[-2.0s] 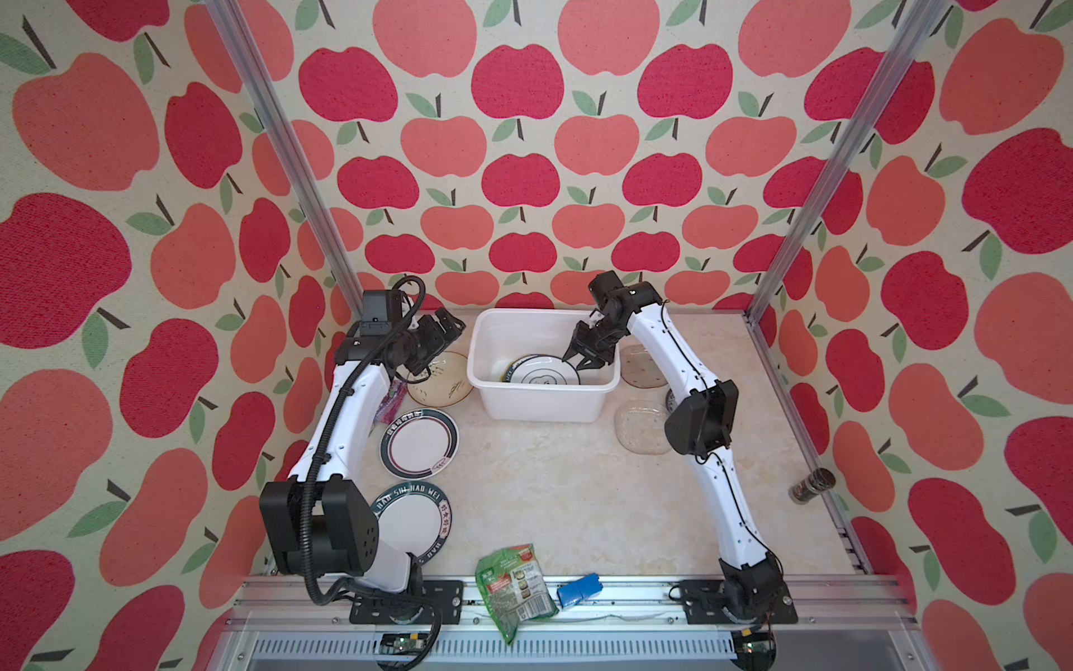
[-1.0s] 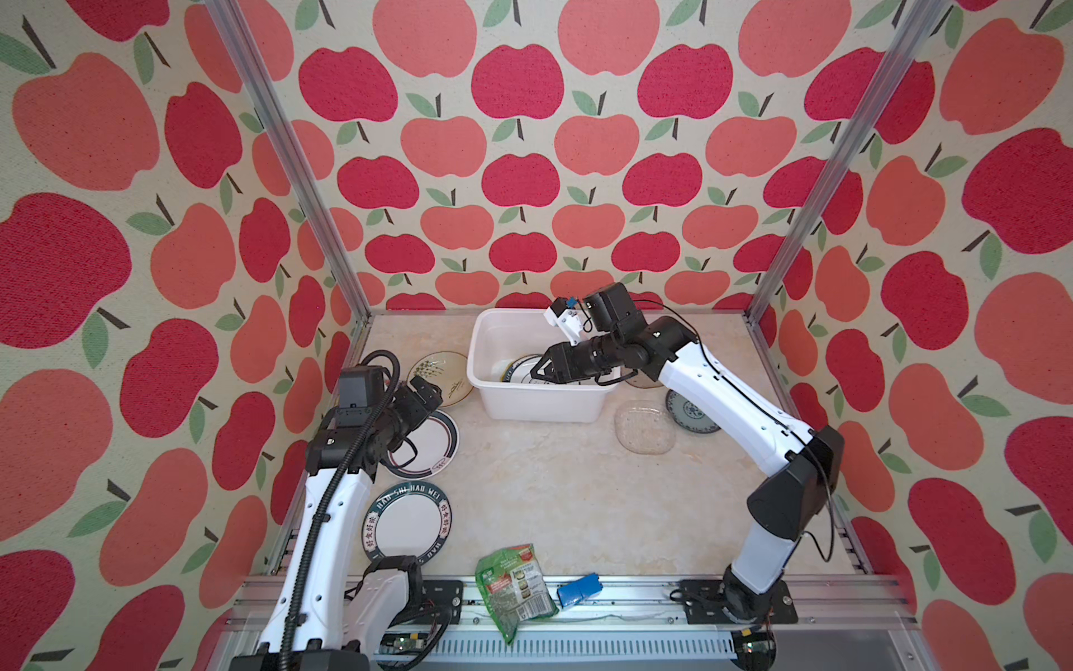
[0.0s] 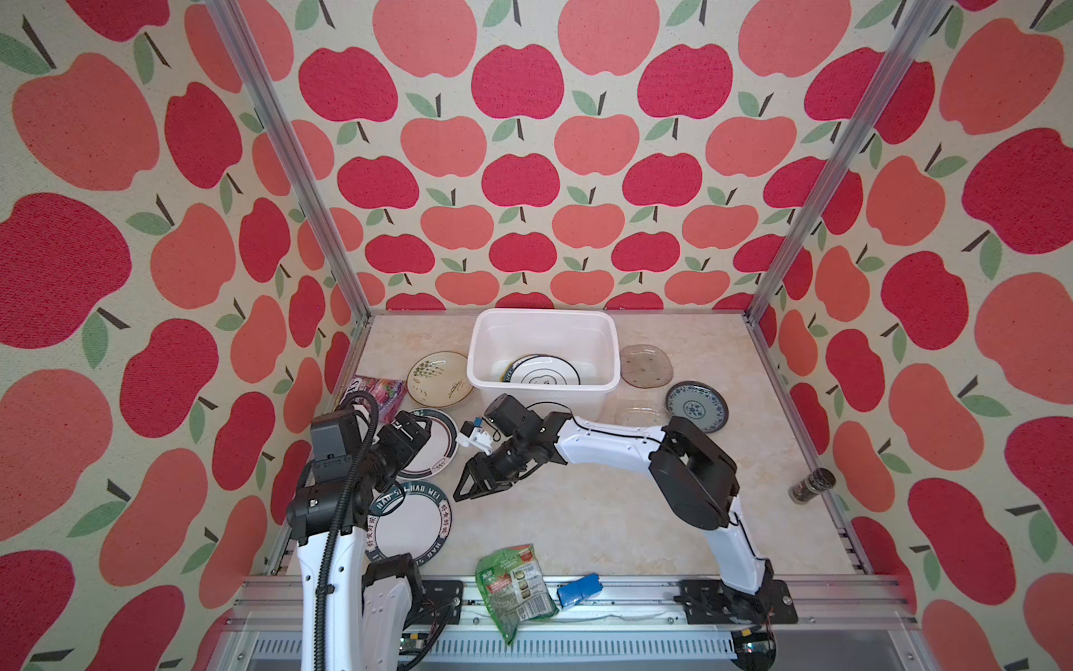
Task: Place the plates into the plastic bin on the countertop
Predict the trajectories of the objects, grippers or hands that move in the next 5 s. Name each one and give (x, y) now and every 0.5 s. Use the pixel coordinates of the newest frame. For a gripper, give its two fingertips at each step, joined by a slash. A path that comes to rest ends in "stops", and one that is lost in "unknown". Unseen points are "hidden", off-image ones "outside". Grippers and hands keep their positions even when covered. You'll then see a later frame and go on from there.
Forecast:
white plate with green lettered rim: (407, 523) (407, 523) (407, 523) (405, 523) (404, 523) (417, 521) (439, 507) (498, 379) (530, 305) (542, 330) (547, 355)
robot's left gripper: (401, 456)/(428, 421) (404, 457)/(431, 423) (405, 457)/(432, 423) (406, 457)/(432, 424) (406, 457)/(433, 424) (406, 457)/(434, 424) (403, 448)/(431, 415) (391, 399)/(416, 366) (418, 357)/(447, 327) (465, 320)/(492, 296) (472, 323)/(499, 301)
robot's right gripper: (455, 498)/(470, 497) (448, 506)/(461, 507) (446, 508)/(457, 510) (433, 514)/(441, 515) (439, 514)/(440, 514) (451, 511)/(452, 511) (474, 492)/(475, 492) (535, 376)/(537, 376) (561, 309)/(563, 310) (575, 331)/(577, 332) (577, 359)/(578, 360)

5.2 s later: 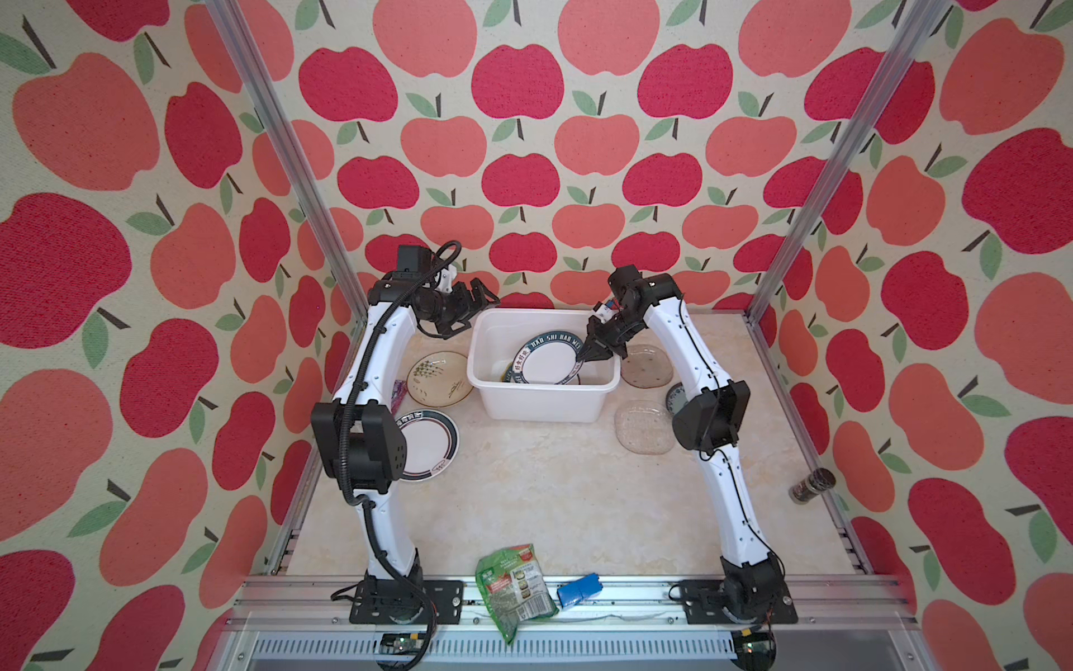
robot's left gripper: (471, 323)/(498, 301) (469, 324)/(496, 301) (421, 358)/(447, 329) (388, 415)/(406, 380) (395, 450)/(403, 418) (407, 473)/(417, 442) (414, 493)/(420, 467) (413, 497)/(417, 474) (409, 492)/(413, 471) (408, 486)/(411, 468) (411, 475)/(412, 467)
robot's right gripper: (577, 359)/(578, 360) (573, 359)/(580, 364) (573, 330)/(581, 336) (584, 257)/(594, 261) (559, 359)/(568, 359) (556, 370)/(563, 369) (554, 372)/(560, 371) (554, 373)/(560, 373) (557, 371)/(563, 371) stops

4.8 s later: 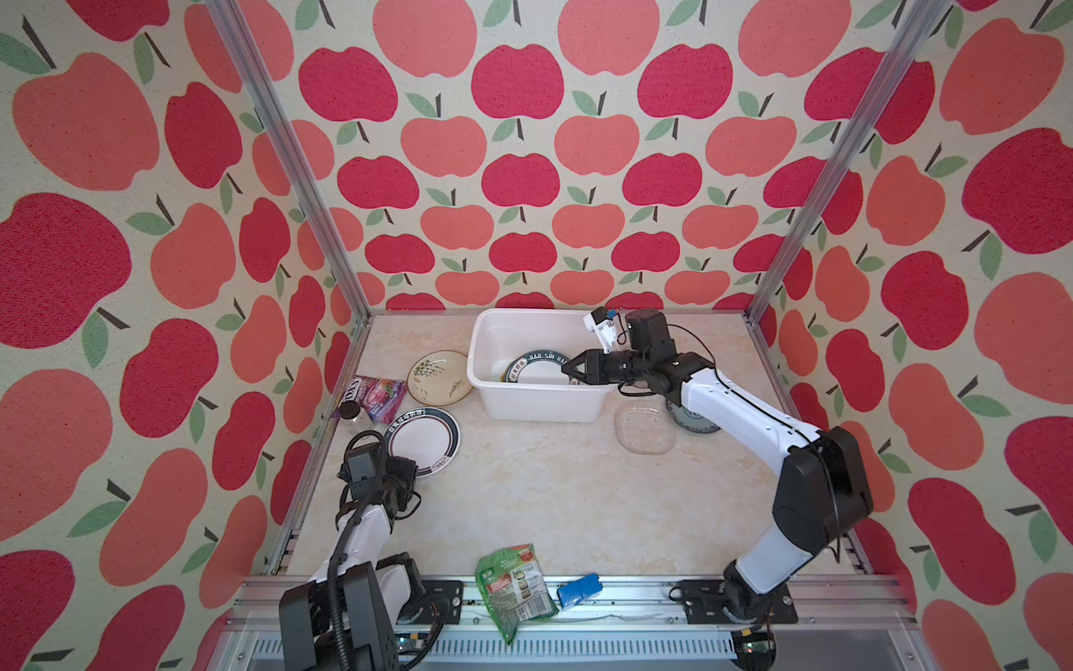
white plate with green and red rings: (421, 443) (421, 444) (427, 447) (445, 454) (488, 464) (528, 472) (551, 477) (550, 483) (557, 483) (563, 430) (559, 315)
robot's left gripper: (411, 476)/(413, 464) (407, 477)/(409, 471) (403, 481)/(404, 480) (422, 481)/(422, 480) (460, 490)/(460, 489) (496, 493)/(496, 492) (516, 492)/(517, 491) (510, 498)/(510, 497) (513, 497)/(515, 494) (494, 416)/(523, 399) (464, 330)/(492, 306)
robot's right gripper: (562, 368)/(568, 369) (562, 370)/(567, 370) (559, 376)/(564, 377) (571, 396)/(577, 395) (571, 457)/(582, 457) (579, 491)/(591, 494) (586, 482)/(599, 487) (573, 477)/(583, 481) (573, 476)/(574, 476) (593, 429)/(594, 429) (588, 298)/(589, 299)

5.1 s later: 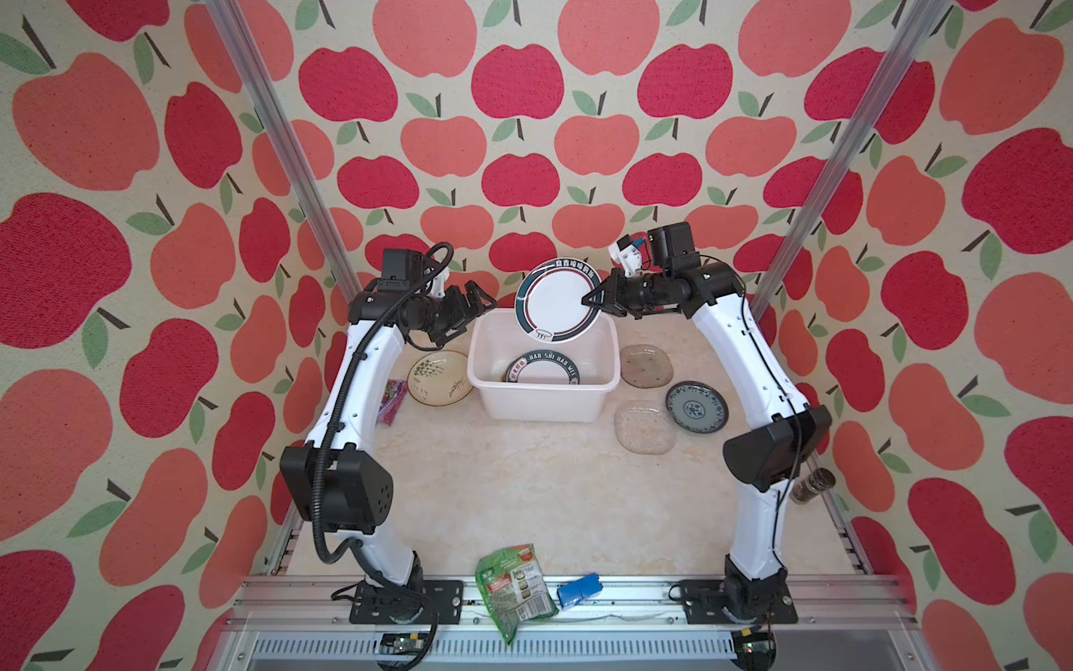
white plate with green and red rings: (558, 300) (557, 341) (550, 364) (546, 368) stops
robot's left gripper: (466, 327)/(495, 304) (480, 325)/(512, 309) (480, 324)/(512, 307) (475, 337)/(508, 320) (461, 332)/(494, 315) (442, 345)/(474, 321) (433, 396)/(459, 366) (398, 417)/(419, 389) (408, 415)/(421, 396) (416, 404)/(422, 396) (420, 395)/(421, 393)
robot's right gripper: (583, 301)/(585, 302) (577, 337)/(579, 338) (567, 356)/(568, 357) (563, 351)/(573, 356) (568, 351)/(578, 356) (576, 331)/(587, 337) (564, 286)/(573, 289) (553, 318)/(561, 321) (561, 317)/(569, 319) stops

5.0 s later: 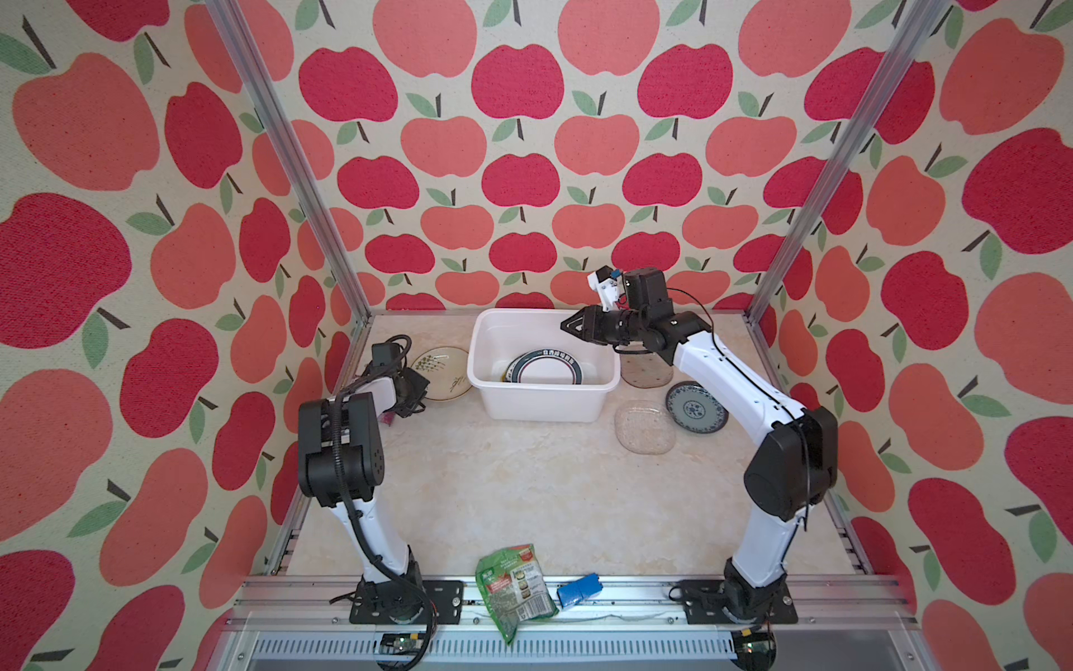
cream floral plate: (441, 374) (428, 358) (431, 310) (506, 287) (543, 316) (547, 336) (551, 352) (543, 367) stops
robot's left gripper: (420, 395)/(421, 393) (402, 380)/(404, 379) (393, 329)/(395, 327) (474, 295)/(476, 294) (511, 311)/(513, 310) (515, 336)/(516, 335) (519, 353)/(521, 352) (510, 361)/(518, 358) (504, 361)/(520, 357) (486, 311)/(510, 303) (499, 287)/(526, 280)
robot's right gripper: (562, 325)/(569, 327) (566, 325)/(574, 327) (584, 315)/(592, 317) (620, 296)/(627, 300) (631, 259)/(638, 263) (624, 255)/(630, 260) (625, 262)/(632, 267) (632, 265)/(639, 270) (632, 266)/(640, 272) (672, 297)/(682, 306) (673, 374)/(688, 386)

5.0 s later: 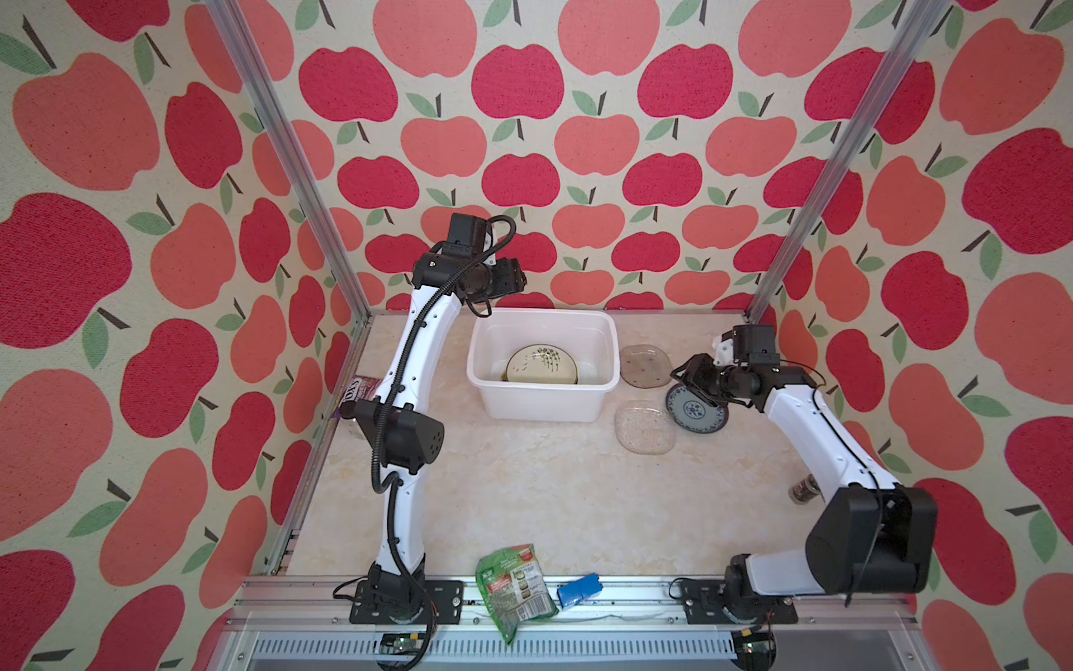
blue patterned plate: (696, 406) (696, 406) (696, 406) (696, 406) (694, 405) (692, 403) (697, 400) (723, 365) (668, 288) (581, 285) (552, 335)
robot's left gripper: (499, 287)/(526, 280) (523, 319)/(549, 313) (524, 329)/(547, 322) (520, 330)/(540, 320) (520, 335)/(537, 323) (516, 336)/(532, 324) (515, 335)/(531, 323) (511, 337)/(529, 326) (505, 321)/(524, 311) (493, 306)/(516, 294) (490, 330)/(513, 319)
robot's right gripper: (673, 374)/(688, 386) (696, 419)/(709, 432) (705, 431)/(715, 445) (706, 427)/(715, 441) (705, 420)/(711, 432) (706, 422)/(708, 427) (712, 427)/(712, 428) (746, 389)/(746, 391) (693, 304)/(694, 305) (609, 290)/(610, 291) (579, 338)/(580, 339)

